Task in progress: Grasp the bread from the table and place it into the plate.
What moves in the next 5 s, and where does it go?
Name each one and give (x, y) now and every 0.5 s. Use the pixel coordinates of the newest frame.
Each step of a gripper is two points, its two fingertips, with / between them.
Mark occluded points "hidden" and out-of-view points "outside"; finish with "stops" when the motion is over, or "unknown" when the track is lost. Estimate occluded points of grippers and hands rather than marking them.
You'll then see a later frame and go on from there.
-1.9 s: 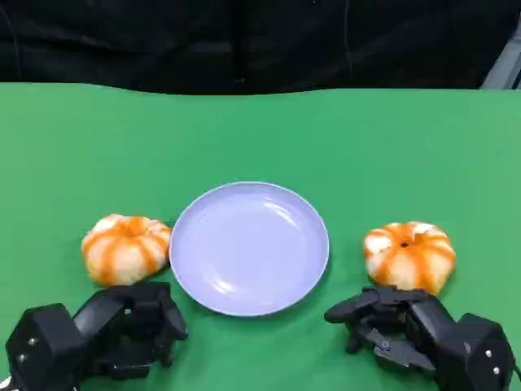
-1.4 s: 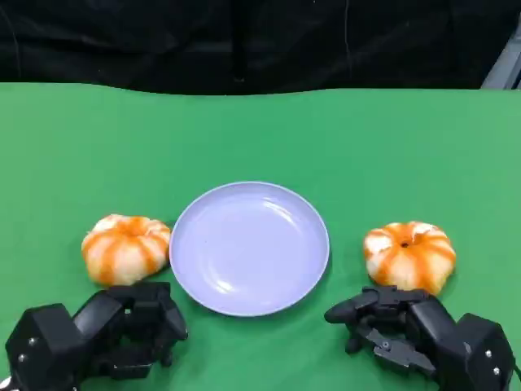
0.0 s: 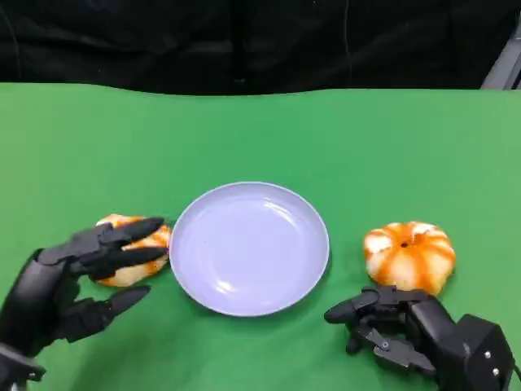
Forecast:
left gripper: (149, 288)/(163, 220) (144, 288)/(150, 206) (140, 284)/(142, 207) (139, 283)/(137, 210) (145, 290)/(146, 219) (145, 289)/(148, 223) (147, 291)/(148, 226) (145, 287)/(148, 224) (137, 283)/(149, 224) (131, 275)/(147, 233) (130, 267)/(142, 230)

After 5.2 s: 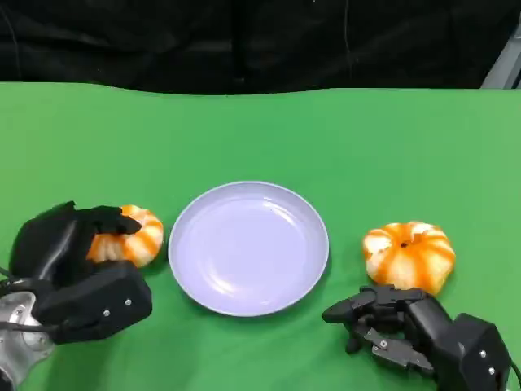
orange-striped bread roll: (121, 237) (125, 212) (175, 215) (221, 221) (246, 231) (244, 235) (245, 242) (247, 248) stops
left gripper: (130, 265)/(141, 227) (133, 245)/(142, 204) (179, 252)/(191, 210) (222, 259)/(238, 217) (244, 267)/(266, 225) (241, 271)/(265, 226) (243, 270)/(265, 217) (253, 262)/(265, 195) (251, 254)/(257, 176) (235, 234)/(234, 152) (218, 217)/(211, 131)

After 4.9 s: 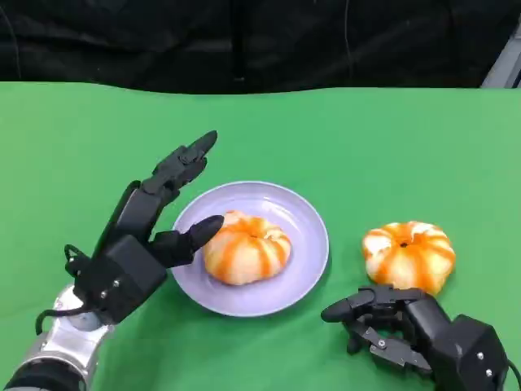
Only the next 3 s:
left gripper: (223, 218)/(216, 132) (198, 212)/(193, 128) (169, 224)/(168, 138) (149, 245)/(151, 162) (144, 272)/(148, 200) (146, 301)/(161, 245) (152, 330)/(186, 295)

